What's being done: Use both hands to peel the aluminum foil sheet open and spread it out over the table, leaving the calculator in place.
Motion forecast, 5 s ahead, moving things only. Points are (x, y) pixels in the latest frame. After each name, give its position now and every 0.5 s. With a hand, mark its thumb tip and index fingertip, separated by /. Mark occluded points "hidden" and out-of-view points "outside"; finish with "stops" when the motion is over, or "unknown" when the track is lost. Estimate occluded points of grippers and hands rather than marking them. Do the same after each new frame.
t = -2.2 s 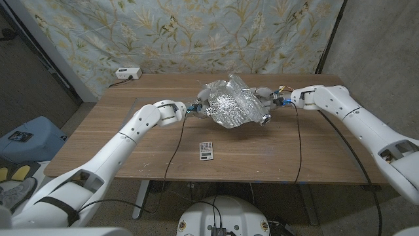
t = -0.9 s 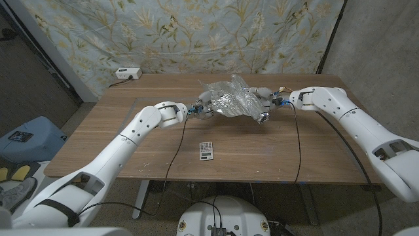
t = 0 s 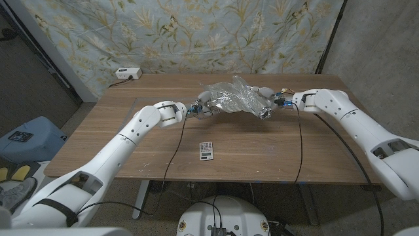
right robot hand: (251, 88)/(245, 94) (251, 87)/(245, 93) (251, 85)/(245, 92) (250, 83)/(246, 92) (251, 83)/(247, 93) (252, 82)/(248, 94) (254, 82)/(250, 95) (256, 82)/(251, 96) stops

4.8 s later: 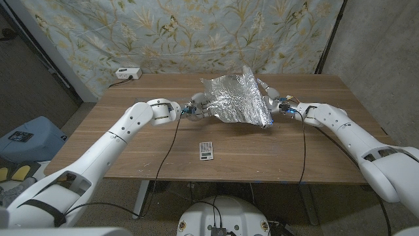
left robot hand: (210, 95)/(219, 102) (210, 93)/(218, 101) (212, 92)/(220, 100) (214, 93)/(222, 100) (214, 93)/(221, 100) (213, 94)/(219, 100) (212, 95)/(217, 99) (210, 94)/(215, 98) (208, 93)/(213, 97) (206, 91)/(210, 96) (204, 90)/(209, 94)

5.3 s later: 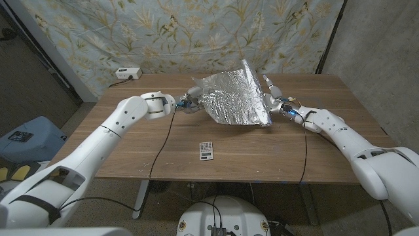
aluminum foil roll and sheet: (236, 96) (238, 97) (238, 98) (238, 99) (238, 99) (237, 101) (237, 102) (236, 104) (236, 105) (235, 107) (233, 109)
left robot hand: (204, 89)/(208, 94) (202, 88)/(207, 93) (200, 88)/(205, 92) (198, 87)/(203, 92) (196, 87)/(201, 91) (193, 87)/(198, 91) (191, 87)/(196, 91) (188, 87)/(193, 91) (186, 87)/(191, 91) (183, 87)/(189, 90) (179, 86)/(184, 90)
right robot hand: (264, 75)/(255, 94) (265, 75)/(257, 94) (266, 76)/(258, 94) (267, 77)/(259, 94) (268, 77)/(260, 95) (268, 78)/(260, 96) (268, 80)/(261, 96) (268, 81)/(261, 98) (267, 82)/(261, 98) (267, 84)/(261, 100) (266, 87)/(261, 101)

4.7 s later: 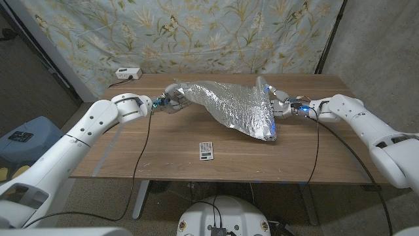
aluminum foil roll and sheet: (234, 108) (232, 109) (232, 111) (230, 113) (228, 113) (226, 114) (222, 115) (219, 116) stops
left robot hand: (181, 86)/(187, 90) (177, 86)/(183, 90) (175, 87)/(180, 91) (172, 89)/(177, 92) (170, 90)/(175, 93) (165, 89)/(170, 92) (161, 88)/(167, 91) stops
right robot hand: (267, 86)/(261, 100) (265, 87)/(261, 102) (264, 88)/(260, 103) (263, 90)/(260, 104) (263, 90)/(259, 105) (261, 91)/(258, 105) (258, 92)/(256, 107) (255, 93)/(253, 108) (253, 92)/(250, 107) stops

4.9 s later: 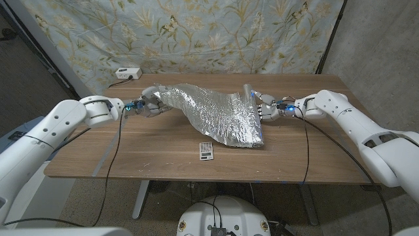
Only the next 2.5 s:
aluminum foil roll and sheet: (217, 114) (218, 115) (219, 117) (221, 117) (224, 117) (227, 117)
left robot hand: (159, 89)/(164, 92) (160, 90)/(166, 92) (160, 92)/(166, 92) (160, 95)/(167, 95) (161, 96)/(168, 97) (162, 97)/(170, 98)
right robot hand: (252, 92)/(249, 106) (253, 90)/(251, 105) (254, 91)/(252, 105) (255, 90)/(254, 104) (258, 89)/(256, 103) (261, 88)/(259, 102)

